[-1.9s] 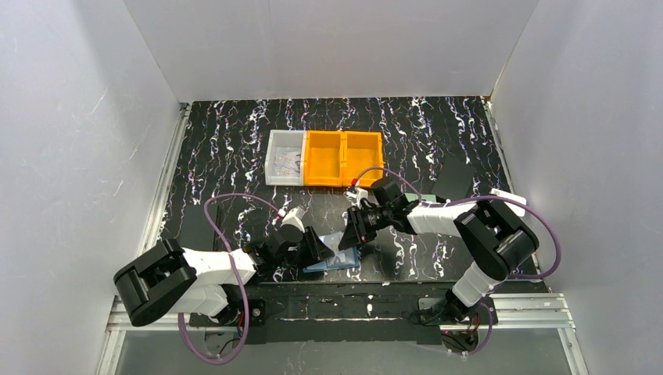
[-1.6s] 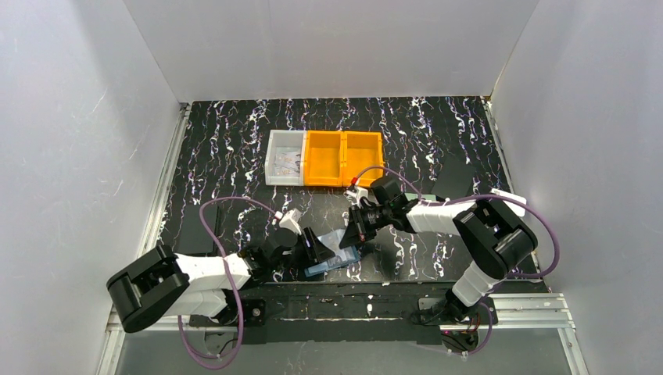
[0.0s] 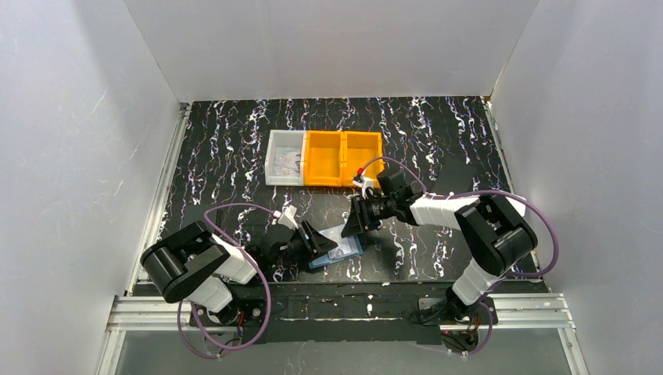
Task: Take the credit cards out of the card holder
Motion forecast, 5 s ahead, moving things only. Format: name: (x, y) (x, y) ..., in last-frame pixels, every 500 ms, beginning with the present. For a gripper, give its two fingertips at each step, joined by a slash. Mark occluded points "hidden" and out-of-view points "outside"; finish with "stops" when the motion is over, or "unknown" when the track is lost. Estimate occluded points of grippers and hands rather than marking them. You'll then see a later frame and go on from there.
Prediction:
silver patterned credit card: (343, 244) (343, 244) (343, 244) (343, 244) (342, 245) (342, 246) (340, 246) (334, 246) (316, 245) (308, 240) (323, 215)
left gripper: (338, 244)/(326, 254) (338, 244)/(326, 254) (337, 245)/(326, 254) (337, 246)/(326, 254) (337, 245)/(326, 254) (336, 245)/(326, 253) (333, 247)/(327, 252) (328, 249)/(325, 253) (314, 250)/(311, 253) (308, 245)/(305, 249) (321, 222)/(318, 225)
right gripper: (342, 235)/(351, 234) (340, 233)/(350, 232) (340, 235)/(349, 234) (338, 237)/(348, 236) (335, 238)/(346, 237) (334, 240)/(345, 238) (334, 240)/(345, 238) (334, 241)/(345, 239) (336, 241)/(347, 239) (341, 234)/(344, 244) (352, 213)/(351, 230)

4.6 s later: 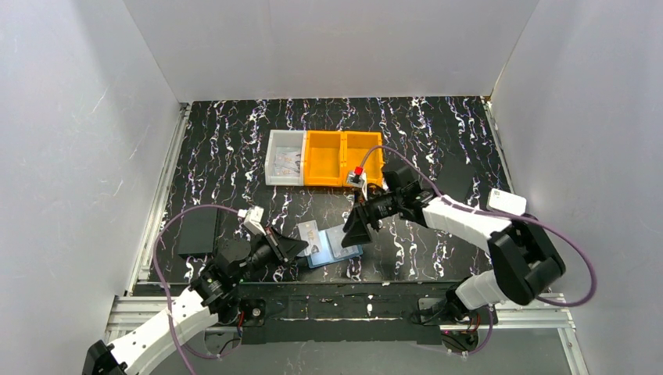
silver patterned credit card: (309, 237) (327, 209) (341, 204) (348, 210) (360, 222) (364, 225) (360, 229) (365, 216) (363, 216) (362, 222) (363, 223)
left gripper: (309, 243)/(306, 247) (325, 216)/(321, 219) (338, 214)/(334, 217) (342, 210)/(342, 221) (348, 206)/(353, 231) (358, 218)/(361, 229) (353, 226)/(351, 229) (356, 217)/(354, 221) (346, 206)/(356, 220) (342, 197)/(353, 222) (362, 219)/(364, 239)
right gripper: (343, 231)/(342, 247) (355, 208)/(354, 225) (349, 212)/(348, 218) (356, 215)/(356, 219) (370, 224)/(372, 228) (375, 225)/(377, 231) (382, 207)/(381, 232) (376, 205)/(377, 223) (375, 214)/(375, 219) (374, 222)/(373, 226) (374, 225)/(374, 229)

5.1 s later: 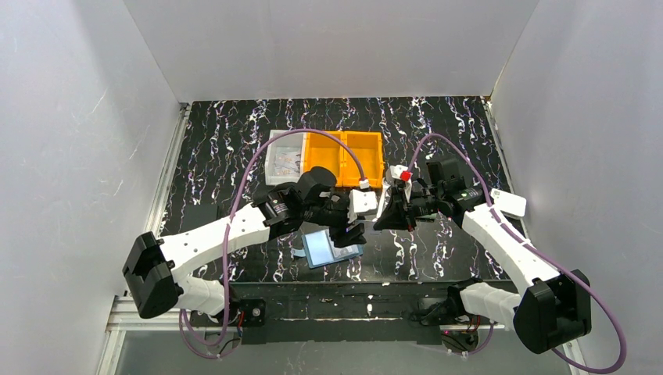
silver patterned credit card: (364, 223) (364, 223) (349, 211) (302, 173) (286, 160) (287, 160) (288, 162) (286, 163) (281, 161) stops
left gripper: (365, 223)/(366, 241) (366, 220)/(366, 232) (350, 207)/(349, 215) (298, 170)/(296, 176) (282, 156)/(280, 161) (285, 155)/(283, 159) (287, 156)/(285, 163) (284, 150)/(278, 160) (277, 139)/(264, 148) (279, 150)/(262, 170) (302, 176)/(290, 195)
right gripper: (374, 225)/(374, 229) (374, 225)/(374, 229) (379, 219)/(377, 227) (394, 200)/(388, 219) (399, 193)/(392, 217) (400, 194)/(392, 217) (400, 195)/(392, 218) (401, 195)/(393, 217) (403, 194)/(394, 216) (408, 191)/(399, 216) (397, 201)/(391, 220)

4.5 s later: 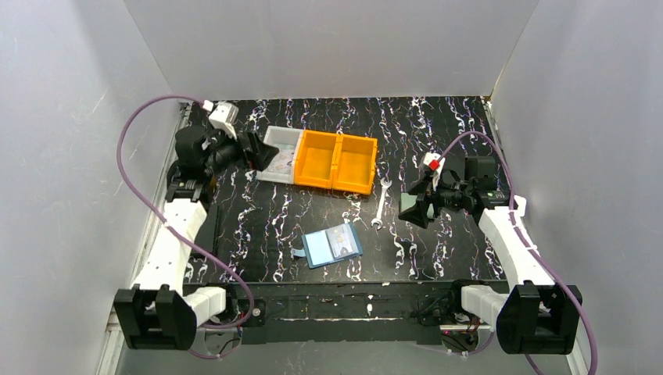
blue card holder: (333, 246) (333, 246) (333, 246) (333, 246) (334, 246) (334, 246) (334, 246) (339, 245) (348, 243) stops
grey card with dark stripe: (343, 241) (343, 241) (343, 241) (343, 241) (343, 241) (343, 241) (343, 241) (349, 242) (358, 242) stops
left gripper: (279, 150)/(262, 170) (302, 177)/(290, 195) (325, 203)/(318, 220) (349, 229)/(346, 245) (362, 233)/(358, 244) (362, 234)/(357, 244) (364, 234)/(361, 244) (363, 236)/(360, 245) (365, 239)/(359, 247) (370, 241)/(357, 246) (370, 241)/(356, 246)
right gripper: (408, 191)/(399, 216) (397, 201)/(391, 220) (385, 212)/(383, 224) (374, 222)/(375, 228) (372, 224)/(374, 229) (373, 225)/(375, 229) (374, 225)/(376, 229) (372, 225)/(375, 229) stops

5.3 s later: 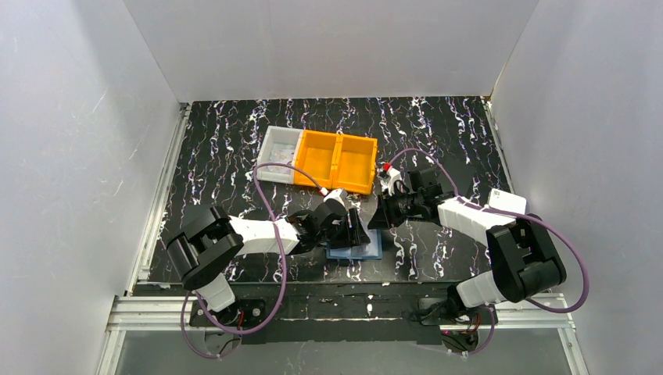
left gripper: (371, 241)/(356, 246) (371, 241)/(356, 246) (371, 241)/(356, 246) (371, 241)/(355, 246) (371, 241)/(354, 247) (371, 241)/(354, 247) (371, 241)/(354, 247) (369, 241)/(352, 247) (360, 244)/(343, 250) stops
right gripper: (368, 226)/(373, 229) (368, 226)/(373, 230) (368, 227)/(373, 231) (369, 229)/(375, 232) (368, 228)/(375, 231) (367, 228)/(375, 231) (367, 228)/(375, 231) (366, 231)/(375, 233) (367, 233)/(375, 235) (363, 235)/(371, 237) (357, 237)/(363, 238)

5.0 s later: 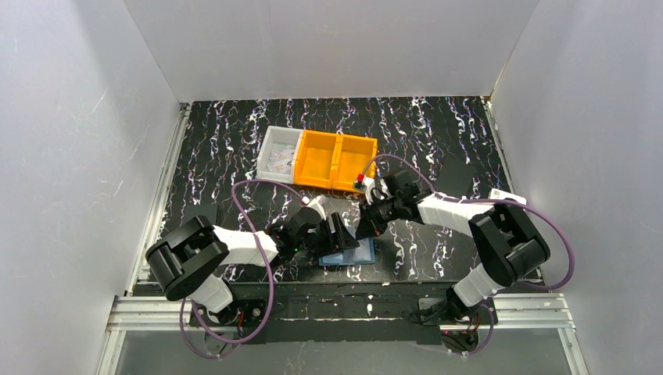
left gripper: (359, 244)/(341, 251) (350, 247)/(328, 256) (338, 249)/(320, 258) (331, 249)/(316, 259) (333, 249)/(318, 258) (335, 249)/(319, 257) (333, 249)/(320, 256) (333, 249)/(322, 255) (334, 250)/(325, 254) stops
right gripper: (356, 237)/(363, 238) (353, 244)/(360, 243) (347, 244)/(353, 244) (344, 245)/(350, 245) (344, 246)/(350, 246) (344, 247)/(350, 246) (345, 245)/(351, 245) (346, 243)/(352, 242) (347, 239)/(353, 238) stops

